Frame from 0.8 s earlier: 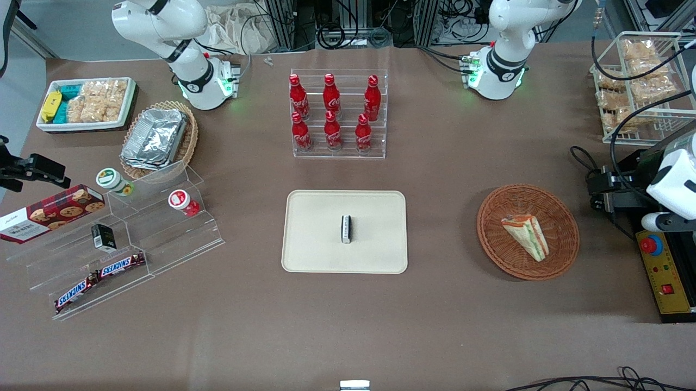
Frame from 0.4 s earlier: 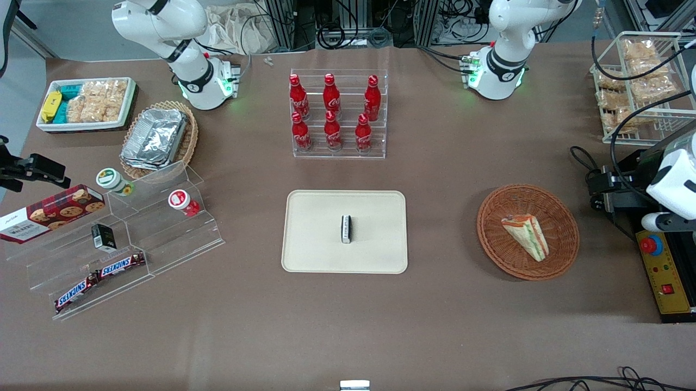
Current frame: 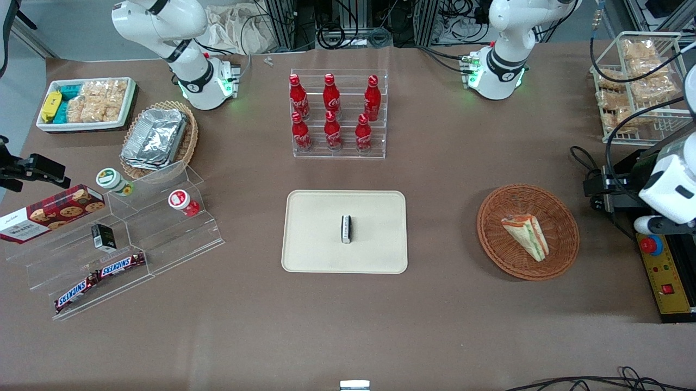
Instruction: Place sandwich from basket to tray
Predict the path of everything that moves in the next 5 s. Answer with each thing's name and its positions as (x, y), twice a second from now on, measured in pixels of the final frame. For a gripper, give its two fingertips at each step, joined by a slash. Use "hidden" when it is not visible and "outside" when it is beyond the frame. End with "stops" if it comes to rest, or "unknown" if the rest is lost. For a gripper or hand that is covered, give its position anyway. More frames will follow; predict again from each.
wrapped triangular sandwich: (526, 236) (526, 236) (526, 236) (526, 236) (528, 234) (538, 226) (555, 216) (502, 212) (427, 226) hidden hidden
gripper: (585, 198)/(629, 195) (551, 219)/(588, 214) (529, 242)/(557, 228) (516, 240)/(540, 226) (517, 241)/(537, 227) (534, 230)/(541, 224) (556, 214)/(565, 208) (507, 204)/(512, 202) (417, 216)/(423, 216) (393, 226)/(398, 226) (385, 222)/(392, 223)

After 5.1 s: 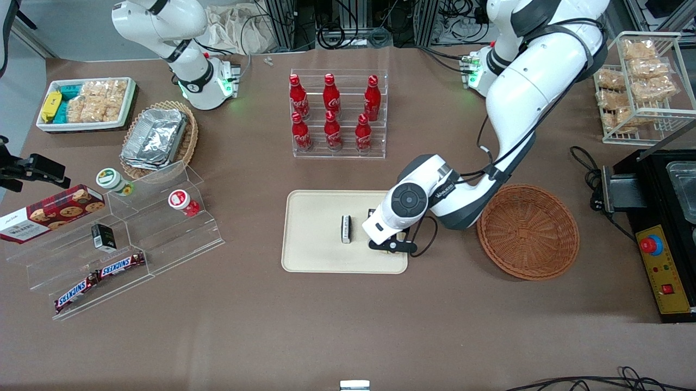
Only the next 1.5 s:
gripper: (384, 222)/(393, 222) (396, 216)/(425, 216) (463, 210)/(501, 209) (510, 210)/(552, 206)

